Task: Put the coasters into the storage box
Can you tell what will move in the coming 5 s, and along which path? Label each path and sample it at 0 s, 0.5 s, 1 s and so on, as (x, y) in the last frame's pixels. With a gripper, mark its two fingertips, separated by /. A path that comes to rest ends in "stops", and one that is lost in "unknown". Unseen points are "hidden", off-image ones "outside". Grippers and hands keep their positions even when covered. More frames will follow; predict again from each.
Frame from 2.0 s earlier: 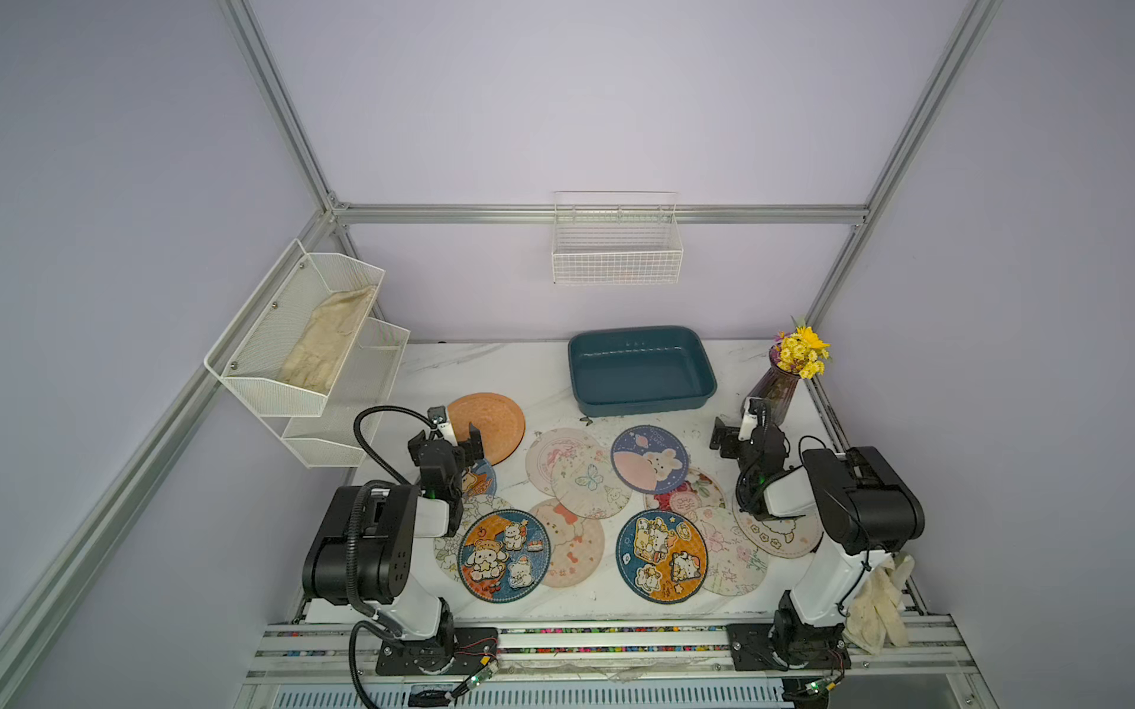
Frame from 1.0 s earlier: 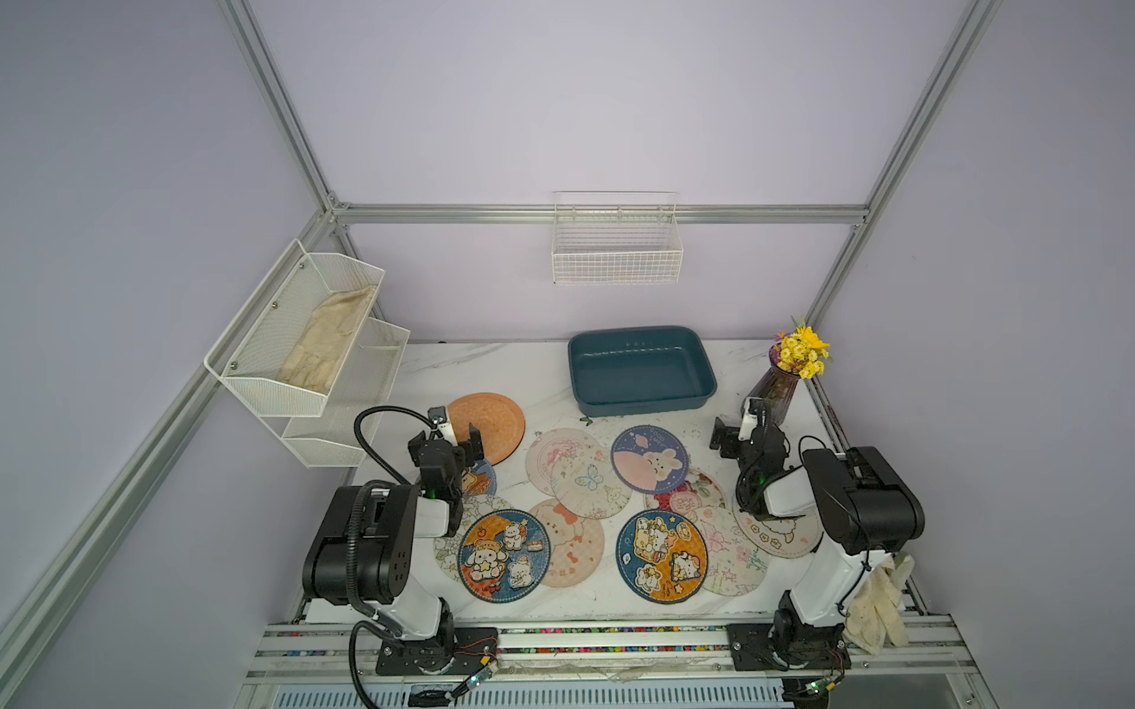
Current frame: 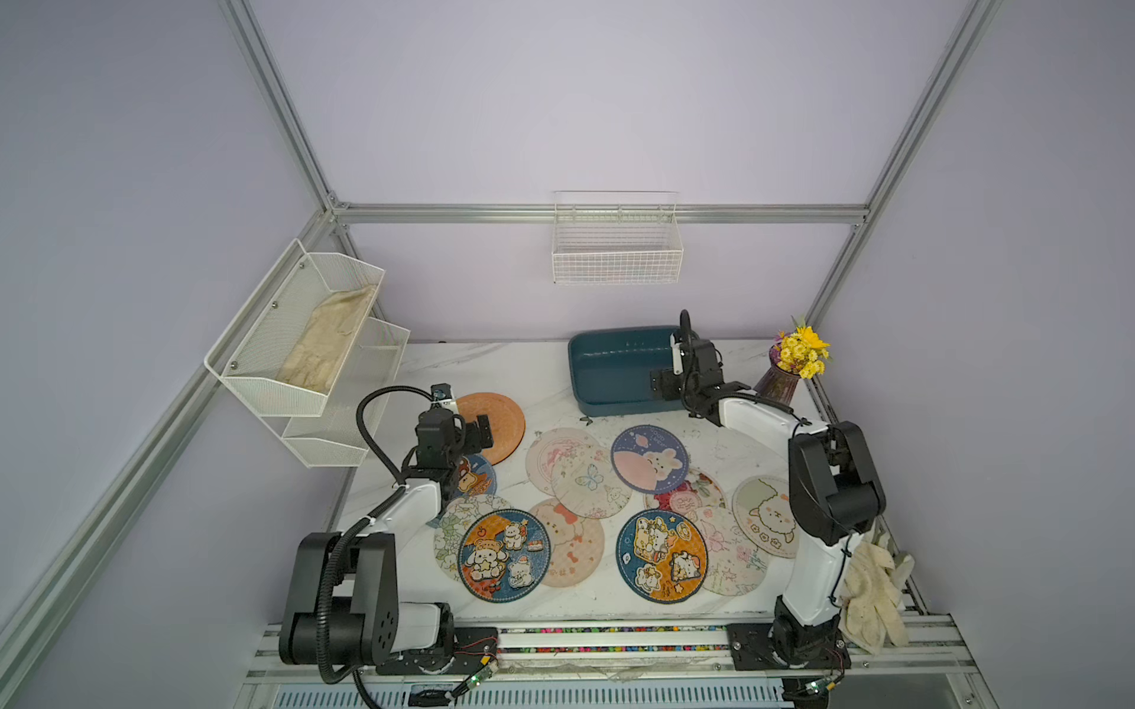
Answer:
teal storage box: (642, 370) (642, 372) (642, 378) (644, 378) (644, 378) (631, 378) (619, 379) stops
robot's left gripper: (441, 423)/(484, 417) (458, 422)/(500, 417) (465, 422)/(507, 417) (468, 422)/(510, 417) (467, 424)/(509, 418) (466, 425)/(507, 419) (464, 427)/(506, 422) (481, 427)/(523, 423) (552, 442)/(591, 444) (593, 453)/(627, 452) (609, 453)/(634, 452)
robot's right gripper: (652, 377)/(690, 372) (622, 395)/(656, 387) (608, 403)/(643, 396) (582, 391)/(615, 390) (552, 403)/(582, 404) (533, 397)/(561, 398) (519, 397)/(547, 398) (545, 383)/(578, 381) (619, 414)/(653, 418) (663, 459)/(697, 466) (677, 464)/(706, 470)

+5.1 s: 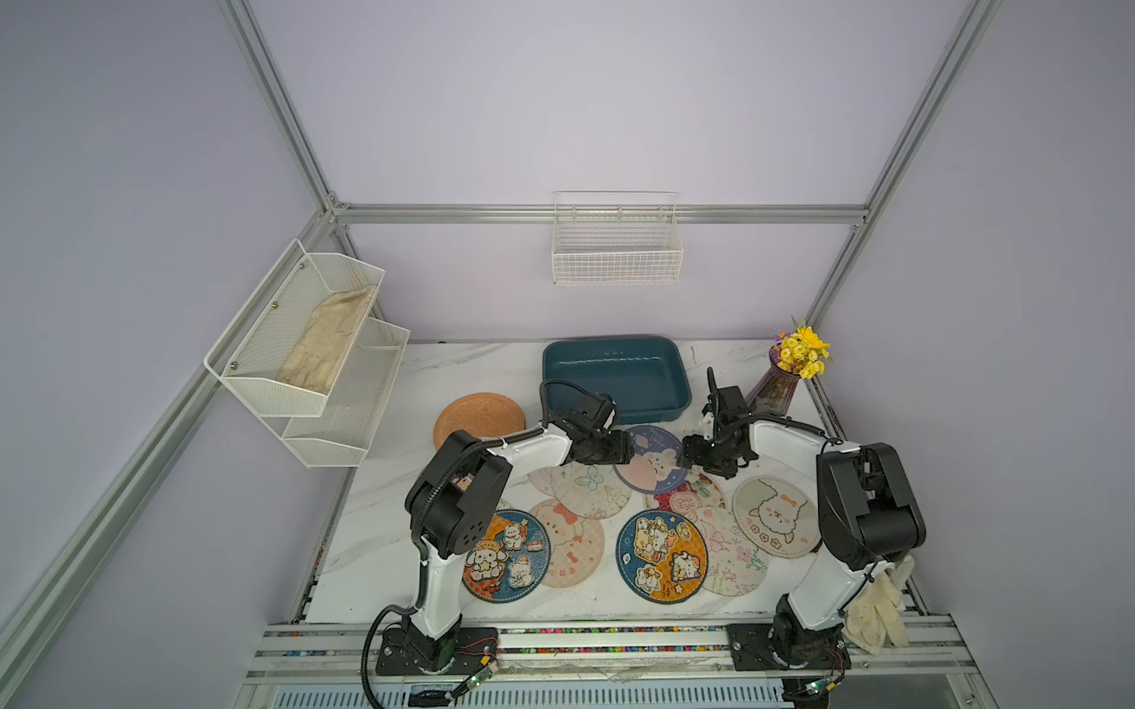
purple bunny coaster: (649, 459) (651, 459) (651, 459) (651, 459) (648, 432) (645, 399) (632, 373) (594, 376) (605, 386) stops
robot's left gripper: (610, 453)/(633, 452) (611, 456)/(632, 455) (612, 457)/(632, 456) (614, 457)/(633, 456) (612, 456)/(640, 455) (592, 433)/(629, 429) (568, 441)/(605, 435) (551, 443)/(587, 435) (545, 443)/(582, 434) (543, 447)/(580, 438) (540, 460)/(577, 451)
robot's right gripper: (678, 463)/(705, 469) (673, 453)/(695, 459) (670, 453)/(687, 458) (671, 454)/(681, 457) (675, 455)/(677, 456) (672, 422)/(673, 423) (645, 359)/(647, 360) (596, 362)/(597, 363) (623, 382)/(625, 383) (630, 379)/(651, 382) (628, 389)/(652, 392)

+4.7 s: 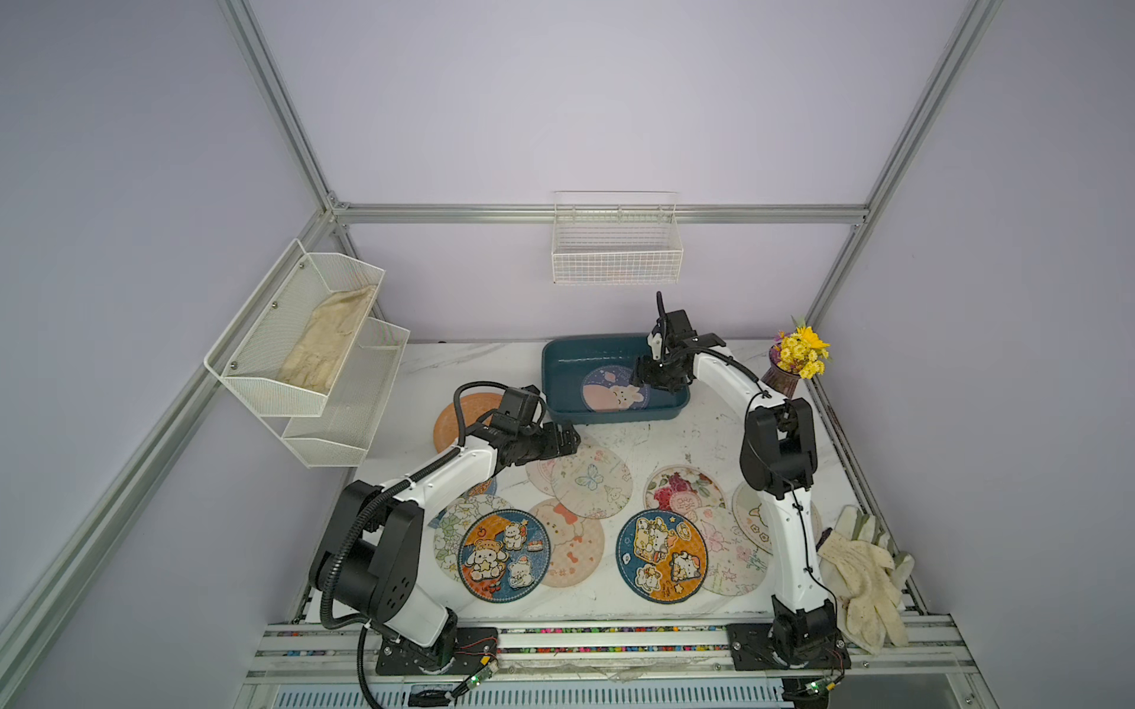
cream patterned coaster: (591, 479) (591, 479) (591, 479) (591, 479) (591, 479) (591, 479) (593, 479) (599, 461) (613, 413) (627, 386) (613, 373)
robot's left gripper: (542, 448)/(579, 439) (544, 469)/(579, 462) (549, 484)/(580, 478) (550, 484)/(580, 480) (555, 482)/(582, 478) (557, 481)/(581, 477) (565, 482)/(576, 481) (577, 477)/(578, 477) (604, 406)/(605, 406) (626, 378)/(627, 378) (620, 350)/(621, 350)
robot's right gripper: (630, 381)/(652, 384) (616, 421)/(640, 423) (614, 476)/(637, 476) (614, 475)/(638, 474) (609, 474)/(631, 474) (608, 473)/(629, 473) (607, 473)/(629, 473) (607, 473)/(630, 473) (618, 453)/(643, 456) (629, 450)/(653, 454) (640, 444)/(665, 450)

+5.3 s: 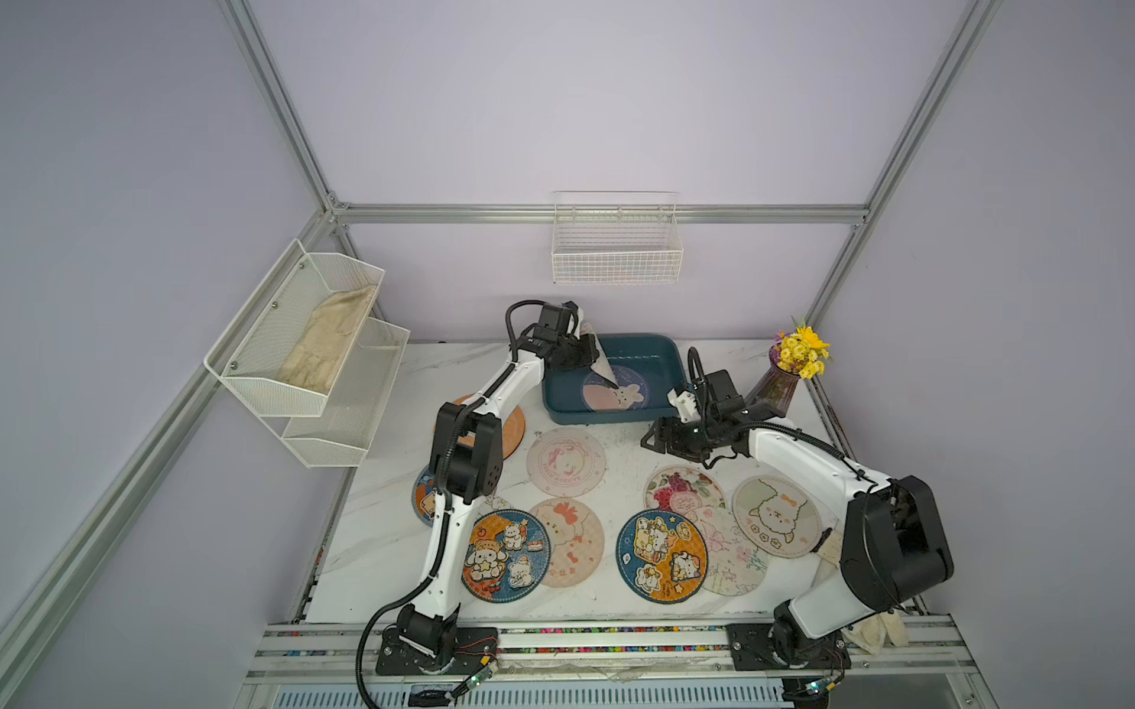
cream patterned coaster: (601, 363) (582, 371) stops
robot's left gripper: (598, 352)/(598, 352) (554, 372)/(579, 368) (539, 367)/(577, 361) (528, 404)/(567, 398) (520, 458)/(557, 451) (523, 464)/(551, 459) (526, 464)/(549, 459) (530, 462)/(552, 458) (532, 461)/(553, 457) (539, 463)/(545, 462) (549, 455)/(550, 454)
robot's right gripper: (642, 443)/(666, 450) (640, 447)/(665, 453) (637, 447)/(662, 453) (605, 452)/(631, 454) (591, 457)/(618, 456) (588, 454)/(615, 452) (587, 454)/(611, 453) (581, 456)/(604, 455) (584, 456)/(600, 456) (582, 457)/(600, 456) (593, 463)/(617, 463)

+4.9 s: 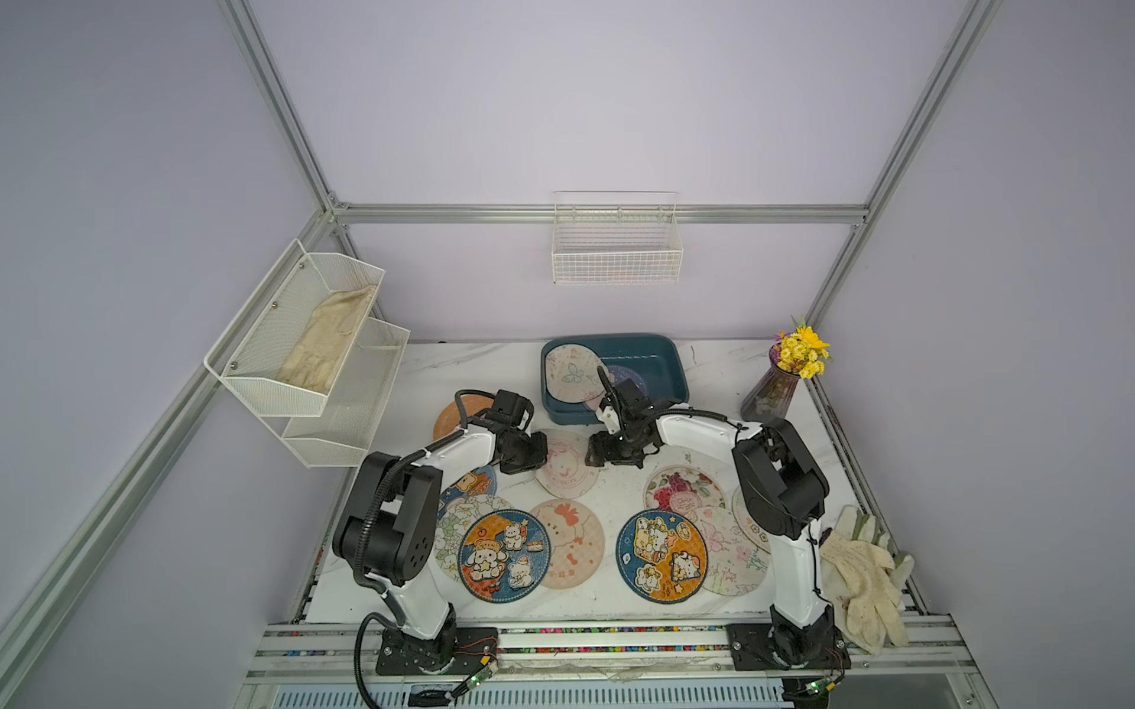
pale pink coaster: (567, 463) (591, 431) (611, 372) (619, 362) (596, 368) (588, 374) stops
robot's left gripper: (545, 461)/(545, 461) (581, 411)/(581, 411) (614, 367)/(615, 367) (624, 359)/(625, 359) (572, 369)/(586, 367) (552, 373)/(589, 369) (570, 396)/(608, 393) (593, 455)/(633, 456) (609, 511)/(644, 511) (615, 531)/(641, 532) (614, 538)/(637, 540)
robot's right gripper: (587, 462)/(611, 462) (617, 455)/(642, 458) (633, 451)/(658, 457) (643, 448)/(669, 455) (644, 450)/(670, 458) (645, 453)/(672, 460) (662, 492)/(691, 498) (681, 508)/(711, 516) (678, 538)/(710, 545) stops

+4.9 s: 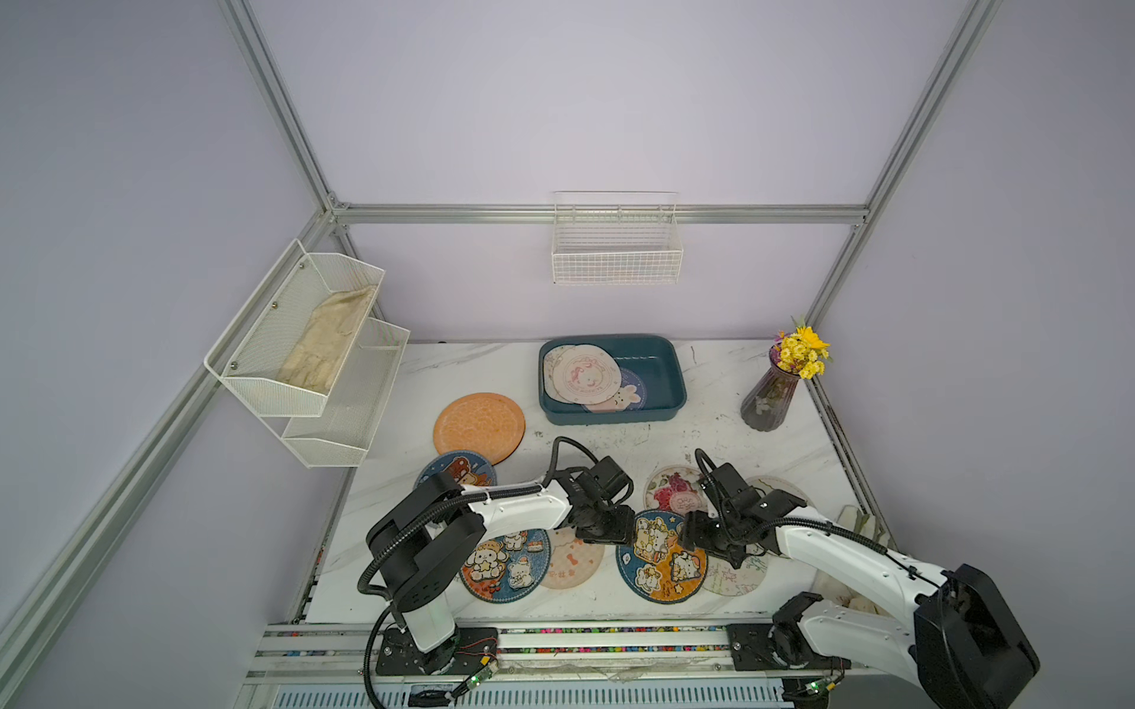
blue and orange cartoon coaster: (661, 555) (661, 555) (661, 556) (659, 554) (646, 517) (613, 453) (589, 397) (588, 371) (610, 381) stops
robot's left gripper: (612, 538)/(636, 540) (619, 539)/(640, 541) (621, 540)/(641, 542) (622, 540)/(642, 542) (602, 519)/(637, 519) (572, 485)/(612, 479) (546, 477)/(586, 467) (530, 476)/(570, 463) (521, 479)/(562, 465) (509, 494)/(551, 479) (483, 531)/(527, 511)
robot's right gripper: (679, 541)/(708, 550) (682, 543)/(707, 551) (686, 546)/(704, 552) (688, 548)/(690, 548) (666, 503)/(668, 504) (624, 438)/(626, 439) (587, 371)/(589, 371) (595, 361)/(597, 361) (629, 371)/(633, 373) (630, 385)/(652, 389) (613, 396)/(639, 398)

